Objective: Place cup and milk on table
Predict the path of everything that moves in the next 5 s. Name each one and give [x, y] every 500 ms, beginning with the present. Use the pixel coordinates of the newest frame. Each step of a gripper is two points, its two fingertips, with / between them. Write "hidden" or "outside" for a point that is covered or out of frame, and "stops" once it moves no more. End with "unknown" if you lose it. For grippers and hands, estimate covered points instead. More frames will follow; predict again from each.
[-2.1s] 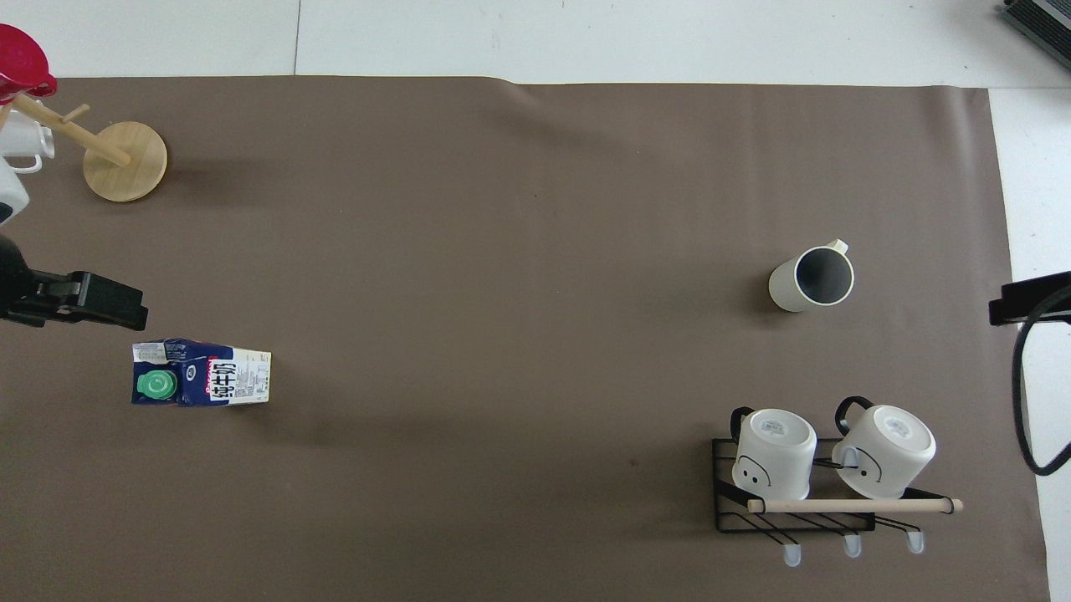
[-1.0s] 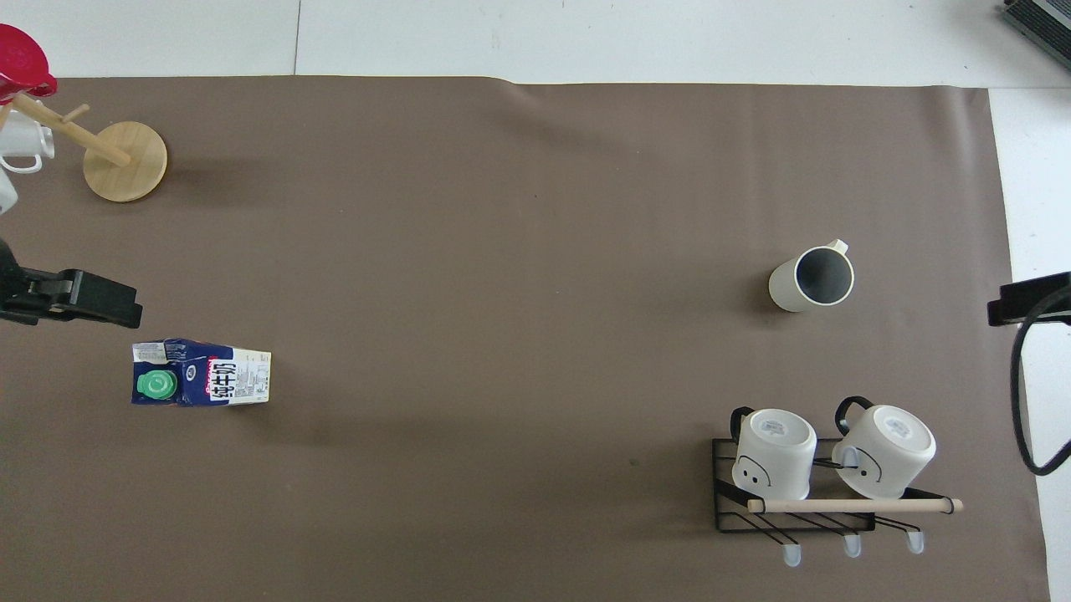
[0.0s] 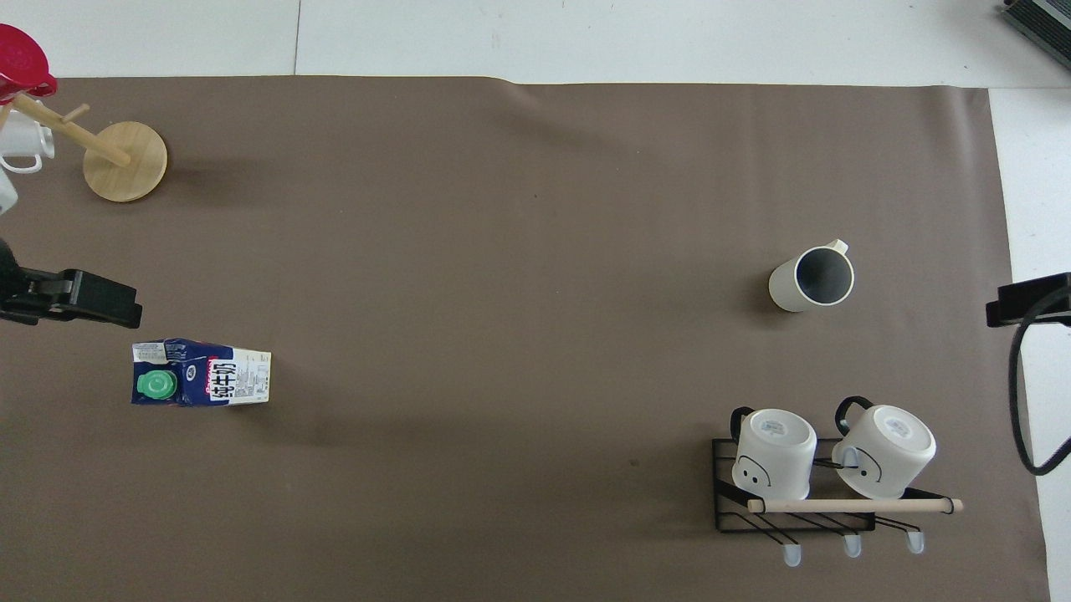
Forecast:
robot's right gripper: outside/[997, 314] outside/[997, 314] outside/[985, 301] [962, 269]/[875, 263] [891, 243]/[816, 238] [833, 263]/[768, 261] [816, 274]/[756, 275] [815, 278]/[756, 280] [796, 274]/[767, 276] [784, 274]/[782, 274] [795, 259]/[793, 259]

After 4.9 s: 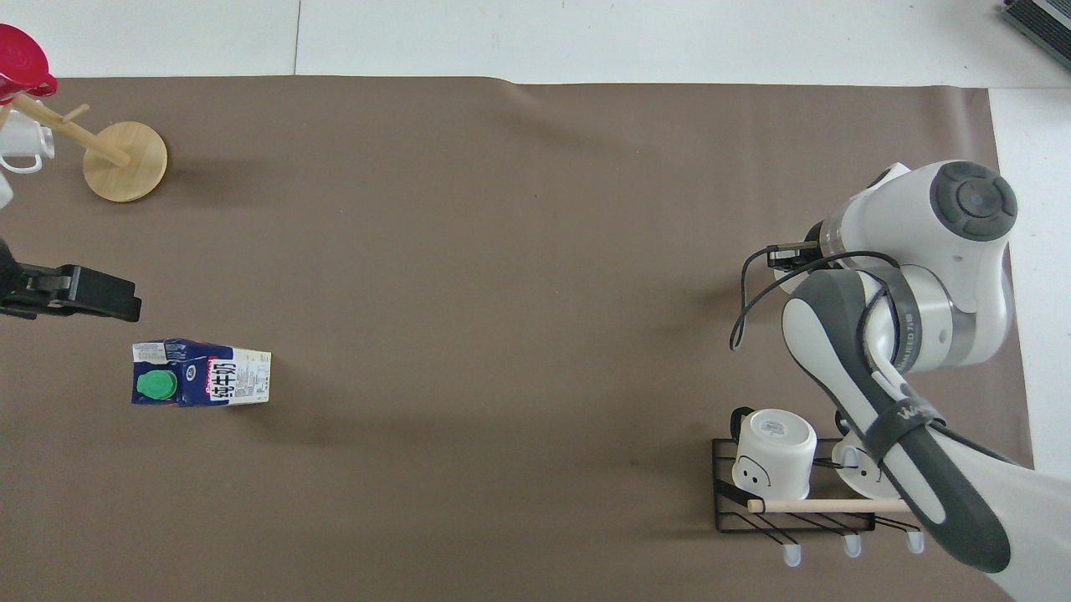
white cup with dark interior: [817, 271] [797, 265] [714, 285] [625, 315] [577, 328] hidden hidden hidden [572, 333] stops
robot's left gripper: [128, 308]/[31, 307] [129, 309]/[32, 309] [131, 322]/[35, 321] [150, 350]/[60, 351] [164, 353]/[80, 348] [174, 372]/[94, 365] [185, 379]/[106, 371] [191, 377]/[113, 368] [199, 379]/[122, 370] [203, 379]/[127, 371] [196, 377]/[142, 372]
robot's right gripper: [791, 263]/[789, 263] [782, 253]/[779, 252] [692, 275]/[689, 274] [599, 308]/[597, 307] [555, 326]/[553, 325] [550, 325]/[547, 324] [550, 325]/[548, 324] [566, 329]/[532, 314] [622, 298]/[558, 276] [708, 280]/[634, 268] [865, 271]/[779, 263]

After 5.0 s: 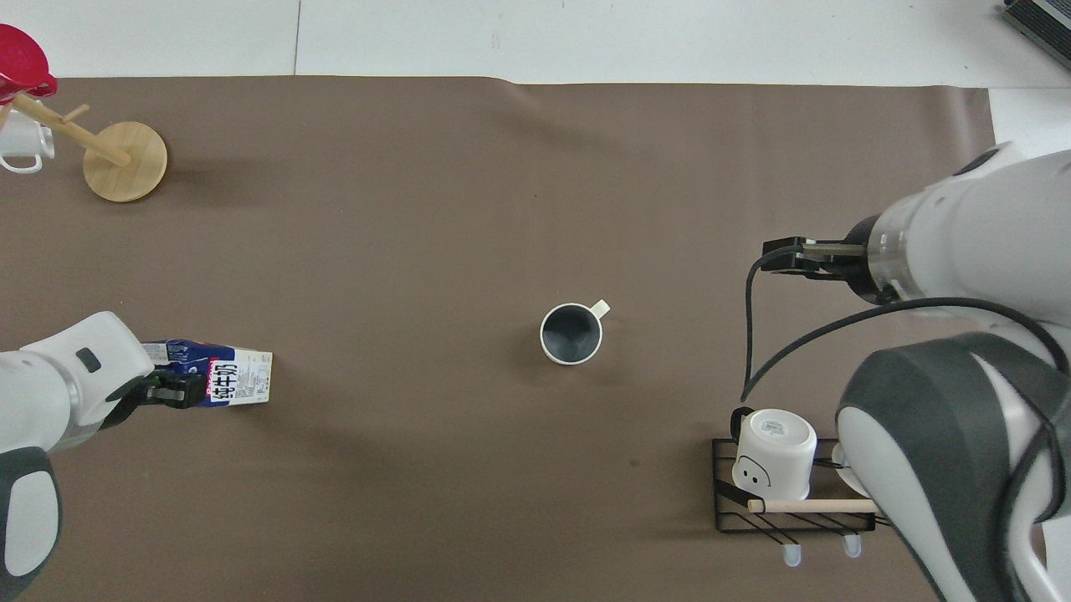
blue milk carton: [204, 373] [204, 373] [197, 363] [249, 350] [307, 330] [392, 326] [444, 330] [474, 325] [487, 313] stops
robot's left gripper: [196, 377]/[142, 372] [192, 377]/[147, 372] [181, 365]/[137, 361] [233, 354]/[189, 354] [299, 322]/[255, 323] [391, 322]/[347, 325] [441, 323]/[399, 327] [476, 321]/[436, 325] [488, 307]/[449, 312] [497, 302]/[443, 310] [506, 303]/[439, 313]
robot's right gripper: [865, 271]/[779, 263] [990, 289]/[891, 278] [1043, 299]/[941, 290] [1052, 310]/[953, 305] outside/[972, 306] outside/[971, 312] outside/[976, 313] outside/[973, 322] [1066, 325]/[967, 326] stops

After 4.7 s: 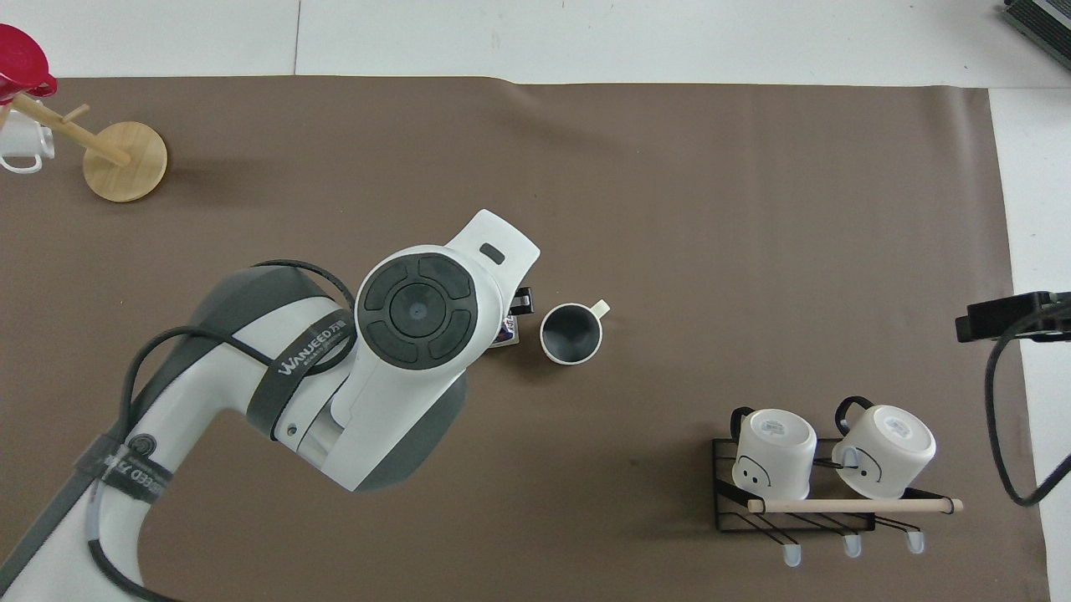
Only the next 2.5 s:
robot's left gripper: [497, 303]/[443, 311] [516, 306]/[444, 317] [494, 296]/[416, 313] [380, 280]/[292, 287] [230, 269]/[132, 270] [160, 277]/[58, 280]

